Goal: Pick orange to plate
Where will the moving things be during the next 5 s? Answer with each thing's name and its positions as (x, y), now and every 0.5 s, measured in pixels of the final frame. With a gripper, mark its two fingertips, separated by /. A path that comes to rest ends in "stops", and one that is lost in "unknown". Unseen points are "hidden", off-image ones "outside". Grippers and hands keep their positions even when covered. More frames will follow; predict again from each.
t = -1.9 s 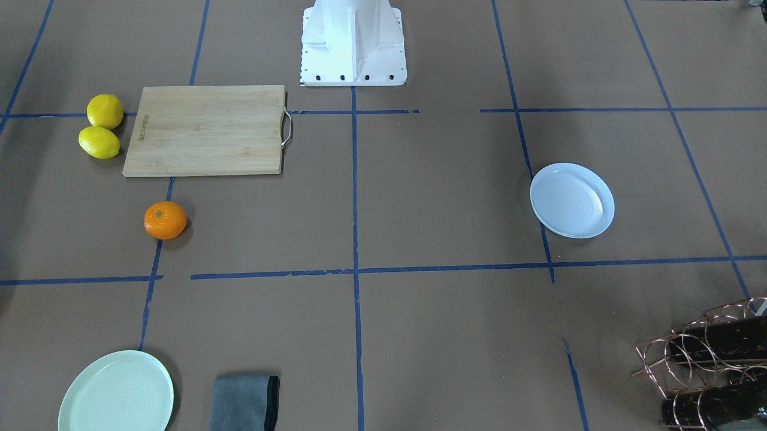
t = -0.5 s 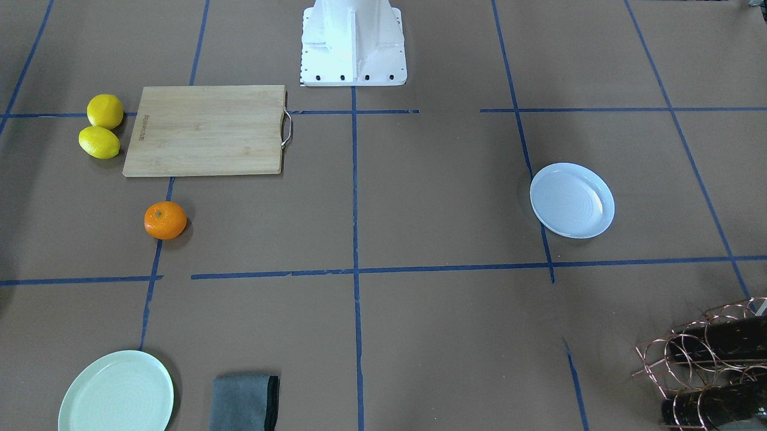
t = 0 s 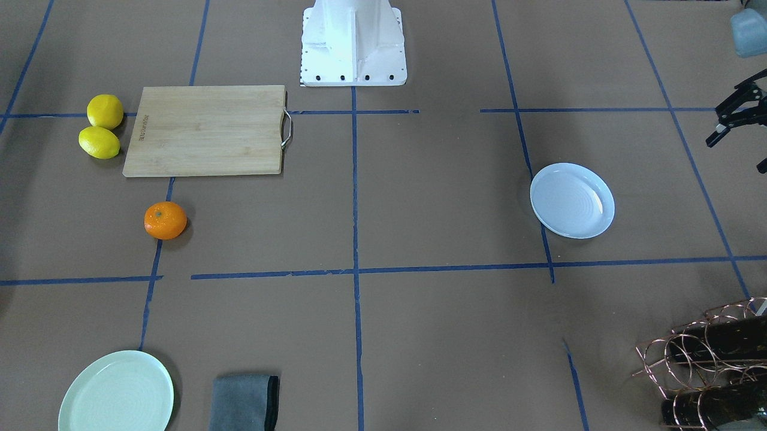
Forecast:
pale blue plate: (572, 200) (572, 200) (572, 200) (570, 202) (566, 212) (522, 218) (447, 223) (380, 223) (354, 217) stops
robot's left gripper: (757, 171)/(710, 146) (688, 180)/(658, 172) (638, 192)/(615, 190) (619, 211)/(601, 210) (605, 213)/(603, 213) (576, 211)/(575, 211) (499, 233)/(498, 233) (414, 226)/(413, 226) (397, 218)/(395, 218) (408, 216)/(385, 212) (497, 204)/(451, 189)

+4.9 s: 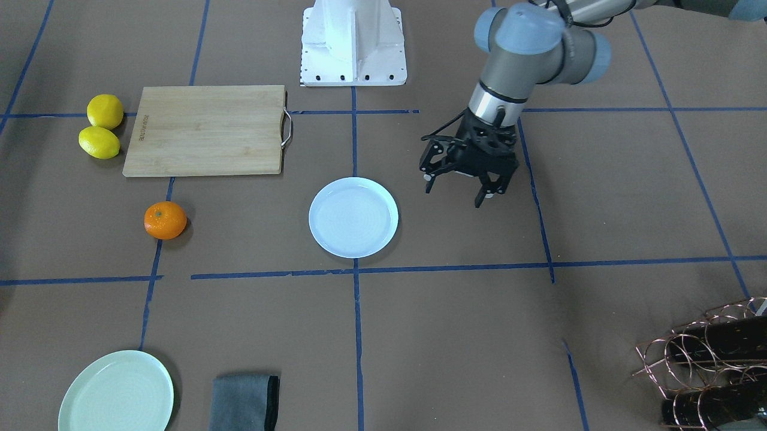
orange: (165, 220) (165, 220) (165, 220) (165, 220) (165, 220) (165, 220) (165, 220) (165, 220) (205, 218) (250, 215) (294, 212)
robot's left gripper: (474, 205)/(430, 191) (664, 200)/(613, 184) outside outside stops
robot's right gripper: outside outside outside (45, 203)/outside (148, 208)/(98, 222) (174, 208)/(126, 219) (183, 208)/(136, 218) (187, 212)/(142, 221) (192, 213)/(148, 222) (220, 216)/(182, 224) (310, 209)/(272, 214)

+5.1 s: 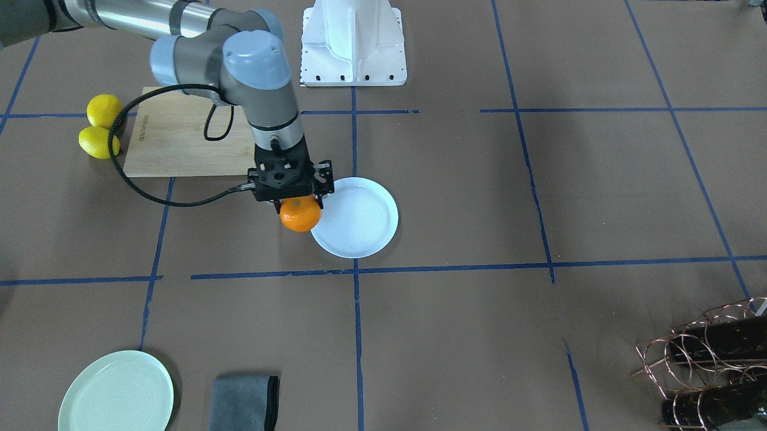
orange: (300, 212) (347, 212) stops
robot's right gripper: (321, 210)/(284, 214) (370, 212)/(334, 212) (367, 215)/(332, 215) (374, 213)/(329, 214) (290, 235)/(235, 243) (45, 243)/outside outside outside outside stops

